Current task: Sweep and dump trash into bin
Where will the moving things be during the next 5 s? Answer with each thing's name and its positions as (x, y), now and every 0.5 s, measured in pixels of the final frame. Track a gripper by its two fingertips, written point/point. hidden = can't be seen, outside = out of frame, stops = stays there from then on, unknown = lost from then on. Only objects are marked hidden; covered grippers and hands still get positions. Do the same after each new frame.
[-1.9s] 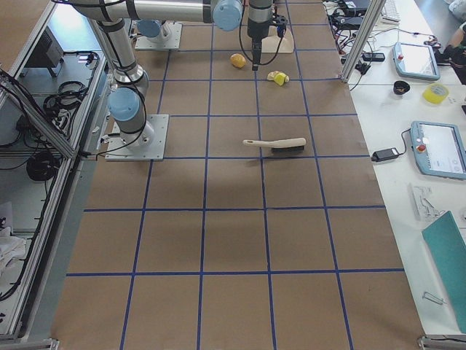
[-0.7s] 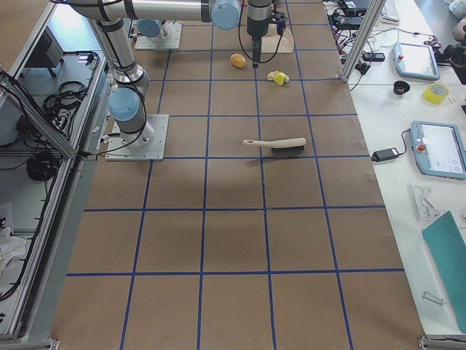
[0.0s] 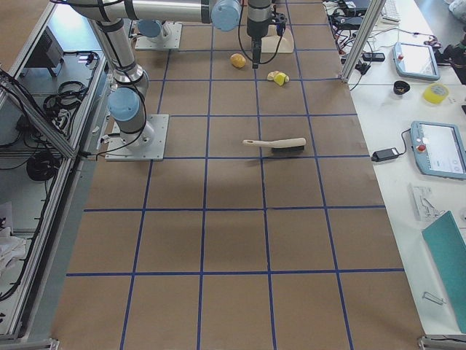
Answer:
robot's left gripper: outside outside outside outside outside outside outside (272, 5)/(286, 5) (264, 9)/(278, 11) (268, 10)/(281, 11) (266, 13)/(280, 14)
robot's right gripper: (255, 54)/(255, 69) (255, 54)/(255, 69) (255, 55)/(256, 70) (258, 67)/(260, 82) (261, 91)/(263, 107) (262, 117)/(265, 133) (257, 130)/(261, 145) (257, 134)/(260, 149) (254, 136)/(257, 150) stops

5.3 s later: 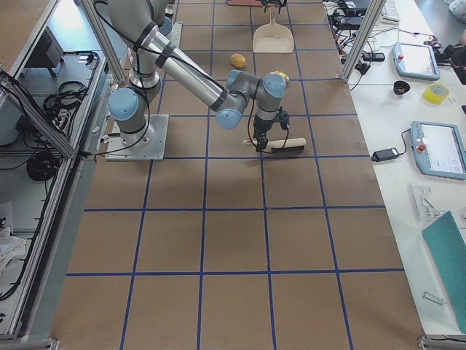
beige hand brush: (278, 145) (278, 145) (278, 145) (281, 144) (282, 132) (284, 119) (284, 107) (280, 98) (275, 92) (271, 86) (271, 81)
beige dustpan: (273, 37) (273, 37) (271, 37) (274, 38) (280, 42) (287, 47) (288, 50) (285, 54) (283, 56) (280, 59) (280, 62)
robot's left gripper: (266, 14)/(279, 15) (267, 16)/(276, 18) (268, 18)/(274, 18) (272, 18)/(277, 18) (277, 16)/(282, 17) (283, 20)/(289, 21) (283, 26)/(289, 27) (278, 30)/(283, 31) (276, 32)/(281, 33) (274, 35)/(280, 35) (274, 38)/(280, 39)
robot's right gripper: (255, 139)/(258, 152) (255, 141)/(257, 151) (256, 143)/(257, 149) (258, 143)/(259, 148) (267, 133)/(267, 137) (264, 119)/(264, 123) (263, 105)/(264, 108) (259, 96)/(259, 99) (254, 91)/(254, 94) (251, 82)/(251, 85) (252, 73)/(251, 76)

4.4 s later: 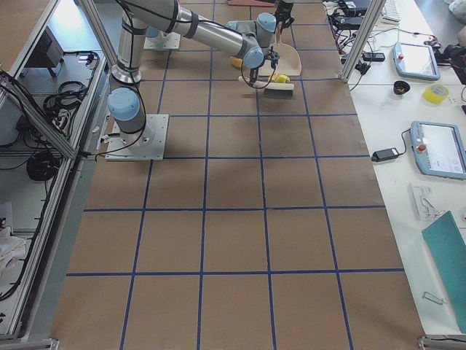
beige hand brush: (271, 87) (271, 81) (271, 76) (273, 74) (278, 75) (267, 76) (254, 76) (242, 75) (234, 74) stops
beige dustpan: (280, 59) (280, 61) (279, 64) (279, 65) (280, 65) (277, 52) (274, 35) (265, 26) (253, 23) (247, 29) (243, 37)
yellow sponge piece: (280, 79) (282, 74) (283, 69) (284, 67) (284, 67) (281, 54) (277, 39) (267, 30) (255, 27) (250, 33) (247, 40)
pale bread piece: (280, 78) (279, 74) (278, 69) (278, 67) (277, 68) (274, 55) (270, 40) (261, 30) (249, 27) (244, 33) (241, 40)
robot's left gripper: (275, 34)/(280, 35) (274, 38)/(279, 39) (275, 40)/(281, 40) (274, 45)/(280, 46) (275, 47)/(281, 47) (277, 38)/(283, 38) (273, 19)/(279, 19) (261, 7)/(266, 8) (251, 7)/(256, 7) (243, 11)/(248, 11) (239, 14)/(244, 14)
robot's right gripper: (251, 83)/(251, 86) (252, 74)/(251, 77) (253, 68)/(252, 71) (253, 69)/(253, 72) (257, 71)/(257, 74) (249, 66)/(249, 69) (234, 71)/(234, 75) (220, 70)/(220, 74) (214, 67)/(214, 70) stops

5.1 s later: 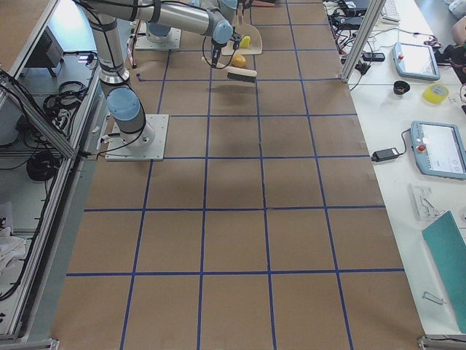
beige hand brush: (233, 71) (233, 67) (234, 63) (236, 58) (238, 53) (247, 57) (257, 62) (275, 88) (291, 114) (297, 128) (295, 136)
beige dustpan: (242, 39) (241, 43) (242, 46) (244, 48) (246, 51) (250, 49) (254, 46) (262, 29) (269, 13) (270, 4) hidden
orange potato-shaped lump: (238, 61) (238, 60) (241, 58) (250, 56) (258, 54) (263, 51) (267, 48) (275, 32) (282, 16) (281, 4) hidden
yellow sponge piece: (245, 42) (245, 45) (245, 48) (250, 48) (254, 48) (257, 47) (259, 46) (267, 30) (274, 14) (273, 3) hidden
pale bread piece: (240, 42) (239, 46) (240, 48) (244, 49) (248, 49) (251, 49) (253, 48) (261, 33) (267, 17) (266, 4) hidden
robot's left gripper: (238, 16)/(243, 16) (237, 21)/(242, 21) (237, 23)/(243, 24) (238, 26)/(244, 26) (242, 29)/(248, 30) (247, 32)/(252, 32) (251, 29)/(257, 29) (257, 17)/(263, 17) (262, 1)/(267, 1) outside outside
robot's right gripper: (214, 65)/(213, 68) (214, 63)/(213, 66) (215, 58)/(215, 61) (218, 50)/(217, 53) (220, 47)/(219, 50) (223, 48)/(223, 51) (235, 58)/(235, 62) (255, 83)/(255, 87) (266, 111)/(266, 116) (274, 127)/(274, 131) (276, 135)/(277, 140)

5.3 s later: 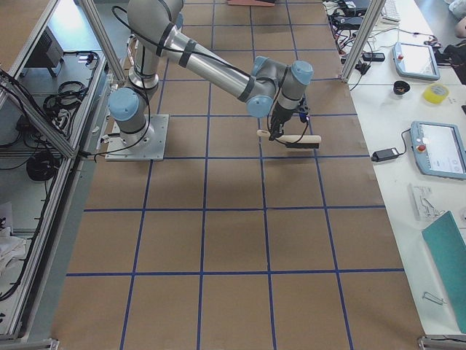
beige hand brush: (293, 139) (287, 144) (285, 146) stops
robot's right gripper: (270, 137)/(271, 141) (262, 143)/(262, 147) stops

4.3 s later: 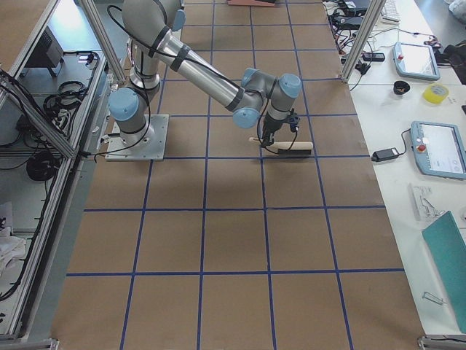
beige dustpan: hidden hidden hidden hidden (276, 7) (276, 13) (277, 24) (276, 30) (276, 34) stops
robot's left gripper: outside outside outside outside outside outside (277, 9)/(282, 9) (276, 15)/(281, 16) (273, 17)/(278, 18) stops
robot's right gripper: (262, 144)/(263, 148) (263, 144)/(263, 148) (264, 143)/(264, 148) (266, 139)/(266, 149) (276, 122)/(277, 137) (277, 97)/(279, 112) (274, 84)/(276, 100) (271, 84)/(274, 99) (269, 71)/(272, 85) (263, 61)/(266, 75) (257, 54)/(260, 70)

